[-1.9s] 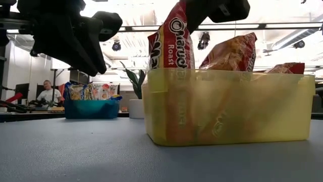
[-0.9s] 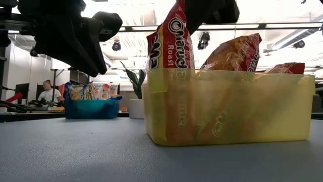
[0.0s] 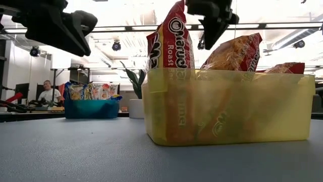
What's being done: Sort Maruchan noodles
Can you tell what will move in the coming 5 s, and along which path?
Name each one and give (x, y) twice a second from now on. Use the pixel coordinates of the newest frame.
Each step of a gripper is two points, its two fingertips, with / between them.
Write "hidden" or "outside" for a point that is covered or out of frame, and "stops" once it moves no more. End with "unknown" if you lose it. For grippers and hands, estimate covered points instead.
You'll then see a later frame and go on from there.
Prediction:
robot's left gripper: (88, 54)/(84, 54) (89, 47)/(86, 47) (97, 39)/(94, 38) (116, 34)/(116, 35) (120, 41)/(120, 42) (120, 42)/(120, 42) (121, 50)/(121, 50) (122, 54)/(122, 55) (123, 52)/(122, 53) (119, 37)/(119, 38) (120, 36)/(119, 37)
robot's right gripper: (207, 50)/(207, 50) (207, 61)/(208, 61) (209, 83)/(209, 83) (218, 92)/(218, 92) (223, 95)/(226, 97) (232, 101)/(244, 105) (229, 102)/(240, 107) (230, 102)/(241, 109) (227, 98)/(237, 105) (229, 101)/(240, 107) (219, 111)/(229, 117)

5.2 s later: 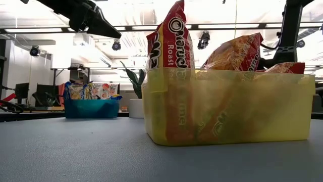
blue and yellow Maruchan noodle packet: hidden hidden hidden hidden (197, 51) (177, 36) (156, 20) (139, 16) (127, 29) (114, 41) (106, 59)
robot's left gripper: (120, 36)/(120, 37) (120, 36)/(120, 37) (120, 37)/(120, 37) (121, 38)/(121, 38) (127, 25)/(127, 24) (134, 14)/(134, 8) (127, 8)/outside (127, 10)/(127, 1) (127, 13)/(127, 7) (108, 34)/(113, 33) (87, 45)/(94, 46)
robot's right gripper: (218, 109)/(227, 115) (220, 109)/(222, 111) (217, 93)/(217, 94) (214, 66)/(214, 66) (206, 39)/(206, 39) (192, 13)/(192, 13) outside outside (141, 2)/(143, 5) (165, 28)/(170, 30) (175, 44)/(179, 44)

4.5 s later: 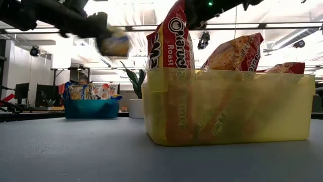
blue and yellow Maruchan noodle packet: (114, 41) (106, 59) (97, 76) (96, 92) (96, 97) (96, 99) (97, 96) (97, 96) (95, 97) stops
robot's left gripper: (108, 34)/(113, 33) (87, 45)/(94, 46) (92, 67)/(99, 66) (90, 81)/(97, 82) (90, 88)/(97, 90) (88, 91)/(97, 92) (85, 76)/(97, 77) (89, 73)/(100, 75) (88, 83)/(98, 88) (79, 85)/(89, 90) (77, 87)/(88, 92)
robot's right gripper: (165, 28)/(170, 30) (175, 44)/(179, 44) (180, 52)/(184, 51) (183, 56)/(188, 55) stops

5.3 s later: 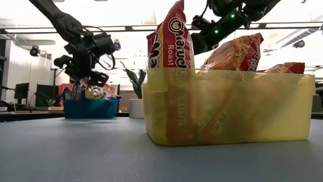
robot's left gripper: (79, 82)/(89, 87) (100, 78)/(107, 80) (109, 85)/(114, 87) (107, 95)/(111, 98) (105, 97)/(107, 98) (106, 82)/(106, 82) (103, 85)/(108, 86) (102, 96)/(111, 98) (102, 98)/(109, 100) (105, 103)/(106, 104) (105, 90)/(105, 90)

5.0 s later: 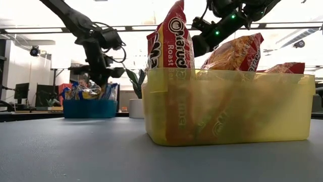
robot's left gripper: (105, 90)/(105, 90) (99, 89)/(99, 89) (89, 81)/(91, 82) (107, 43)/(106, 43) (82, 29)/(81, 28) (79, 35)/(79, 34) (82, 42)/(81, 41) (83, 48)/(82, 47) stops
robot's right gripper: (184, 59)/(189, 57) (184, 59)/(189, 57) (184, 59)/(189, 57) (184, 48)/(184, 49) (215, 38)/(213, 43) (236, 39)/(232, 45) (238, 50)/(234, 55) (243, 81)/(241, 84) stops

